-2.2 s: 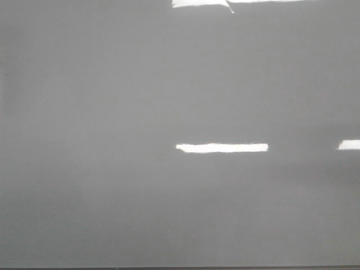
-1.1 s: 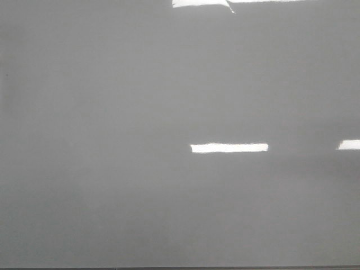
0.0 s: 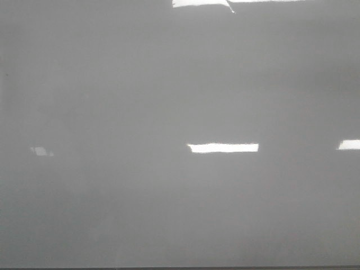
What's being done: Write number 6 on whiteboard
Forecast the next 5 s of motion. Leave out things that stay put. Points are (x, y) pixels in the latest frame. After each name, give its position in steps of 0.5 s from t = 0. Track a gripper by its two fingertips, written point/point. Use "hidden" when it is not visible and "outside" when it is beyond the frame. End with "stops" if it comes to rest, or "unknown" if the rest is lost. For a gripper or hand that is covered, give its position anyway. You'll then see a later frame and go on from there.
left gripper: outside outside outside outside outside (9, 82)/(10, 71) outside outside outside outside (52, 61)/(59, 42)

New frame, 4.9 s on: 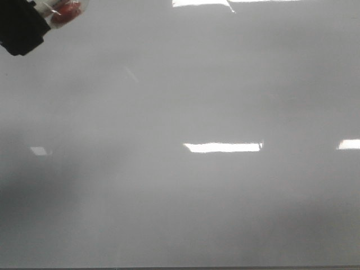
white marker with taped red piece: (58, 8) (169, 49) (190, 55) (191, 54) (230, 58) (263, 33) (260, 17) (248, 35) (237, 70) (254, 74) (273, 50)
left gripper: (31, 48)/(39, 31) (124, 104)/(130, 82) (149, 111)/(158, 88) (154, 113)/(163, 89) (108, 64)/(119, 40) outside outside outside outside outside outside
right gripper: outside (301, 70)/(277, 38) (251, 63)/(230, 33) (243, 53)/(227, 29) (284, 46)/(265, 24) (313, 31)/(298, 11) (294, 23)/(284, 6) (269, 43)/(262, 28) (254, 78)/(246, 64) (284, 80)/(274, 64) (321, 54)/(308, 35)

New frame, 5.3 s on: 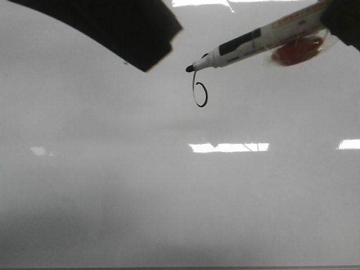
white marker with taped red piece: (284, 35) (288, 35) (292, 36) (245, 34) (72, 10) hidden hidden hidden hidden hidden hidden
left gripper: (157, 60)/(172, 31) (246, 82)/(259, 55) (257, 83)/(269, 57) (213, 73)/(223, 50) (69, 28)/(70, 12) outside outside outside outside outside outside
right gripper: (343, 38)/(329, 17) (345, 38)/(330, 18) (347, 48)/(336, 24) outside outside outside outside outside outside outside outside

